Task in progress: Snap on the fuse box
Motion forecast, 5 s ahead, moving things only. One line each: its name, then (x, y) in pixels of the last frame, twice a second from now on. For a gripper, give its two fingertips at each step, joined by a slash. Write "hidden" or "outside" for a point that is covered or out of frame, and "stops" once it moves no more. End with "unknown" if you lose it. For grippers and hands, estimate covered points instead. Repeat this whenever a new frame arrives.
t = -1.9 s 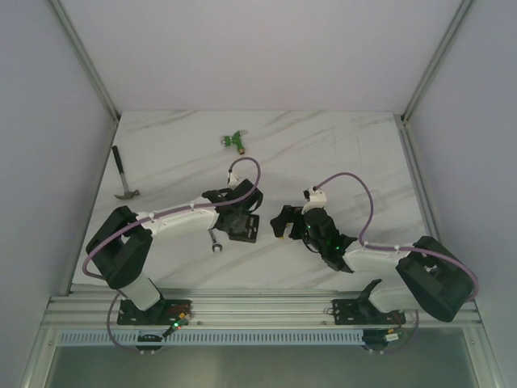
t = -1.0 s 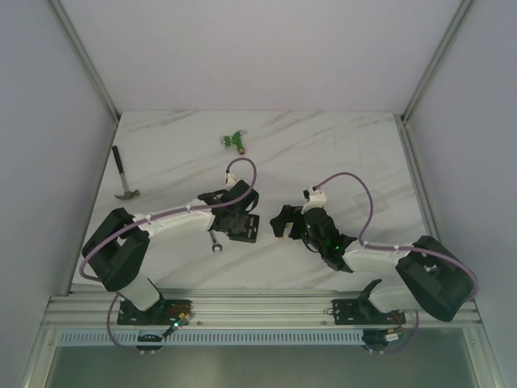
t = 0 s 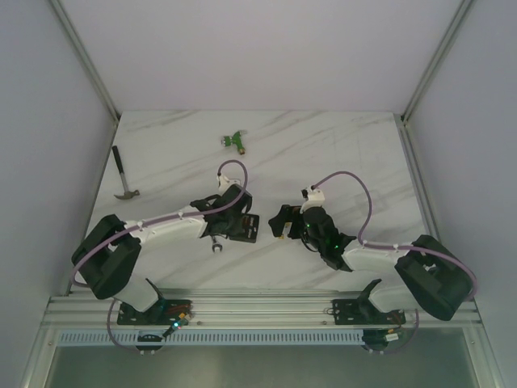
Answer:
robot's left gripper: (236, 229)/(236, 229) (238, 224)/(243, 224) (218, 232)/(218, 232) (228, 236)/(228, 236) (239, 238)/(241, 238) (230, 235)/(235, 233) (235, 233)/(241, 231) (239, 235)/(242, 234) (238, 236)/(242, 235) (231, 235)/(243, 230) (220, 235)/(242, 226)
robot's right gripper: (270, 221)/(292, 219) (267, 221)/(289, 217) (264, 222)/(286, 217) (257, 222)/(277, 216) (250, 228)/(260, 225) (249, 233)/(251, 232) (250, 234)/(250, 234) (250, 235)/(251, 235) (251, 235)/(251, 235) (255, 227)/(260, 225) (272, 235)/(285, 233)

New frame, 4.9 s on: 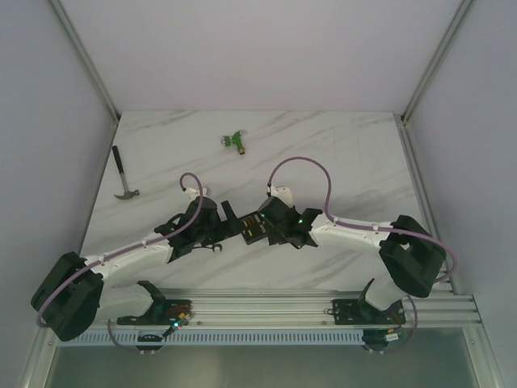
robot's left gripper: (221, 235)/(243, 226) (217, 235)/(238, 226) (215, 235)/(237, 225) (216, 235)/(237, 225) (216, 235)/(237, 225) (216, 235)/(237, 225) (222, 231)/(241, 223) (241, 219)/(250, 216) (249, 215)/(253, 213) stops
robot's right gripper: (272, 237)/(285, 233) (273, 234)/(285, 232) (278, 235)/(287, 234) (279, 236)/(287, 236) (276, 237)/(283, 236) (277, 237)/(282, 236) (281, 238)/(286, 236) (264, 224)/(269, 221) (254, 224)/(258, 221) (250, 222)/(254, 218) (250, 221)/(254, 218)

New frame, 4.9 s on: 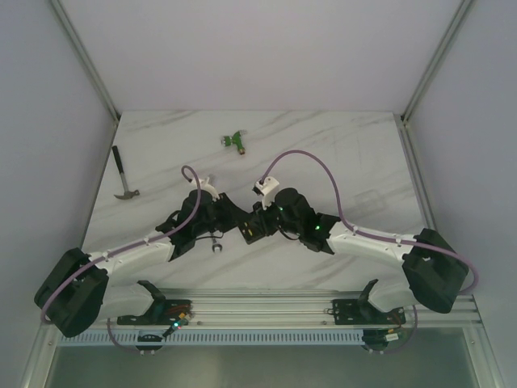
small yellow blade fuse: hidden hidden (246, 211) (248, 206) (250, 203) (252, 202) (250, 201) hidden hidden hidden hidden
robot's left gripper: (250, 217)/(252, 216) (251, 215)/(251, 215) (244, 205)/(244, 205) (246, 201)/(246, 201) (248, 199)/(248, 199) (249, 198)/(249, 198) (236, 196)/(239, 191) (224, 211)/(239, 199) (226, 228)/(241, 215) (221, 227)/(234, 213) (220, 226)/(233, 212)
robot's right gripper: (250, 221)/(254, 218) (250, 220)/(254, 216) (246, 215)/(257, 208) (249, 207)/(254, 206) (252, 203)/(254, 203) (253, 201)/(253, 201) (254, 198)/(254, 198) (261, 214)/(262, 214) (259, 227)/(259, 227) (254, 227)/(254, 227) (254, 229)/(254, 229)

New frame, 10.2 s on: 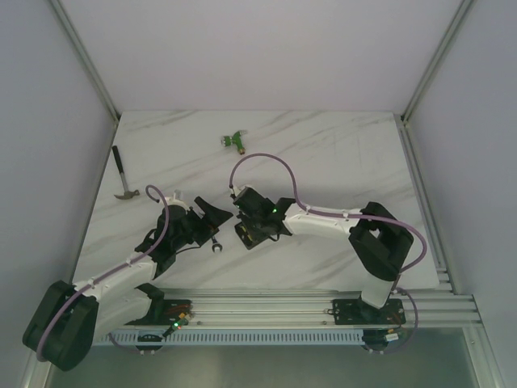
robot's left gripper: (218, 228)/(231, 214) (218, 229)/(230, 214) (218, 228)/(230, 214) (219, 231)/(231, 218) (229, 232)/(238, 224) (235, 239)/(243, 232) (237, 240)/(242, 236) (238, 239)/(243, 235) (236, 237)/(244, 231) (229, 235)/(244, 224) (227, 237)/(244, 224)
robot's right gripper: (255, 237)/(255, 237) (253, 235)/(253, 235) (251, 235)/(254, 232) (250, 232)/(253, 230) (252, 230)/(254, 229) (252, 233)/(252, 233) (253, 234)/(253, 234) (254, 236)/(254, 236) (254, 234)/(254, 234) (275, 219)/(287, 215) (281, 224)/(295, 222)

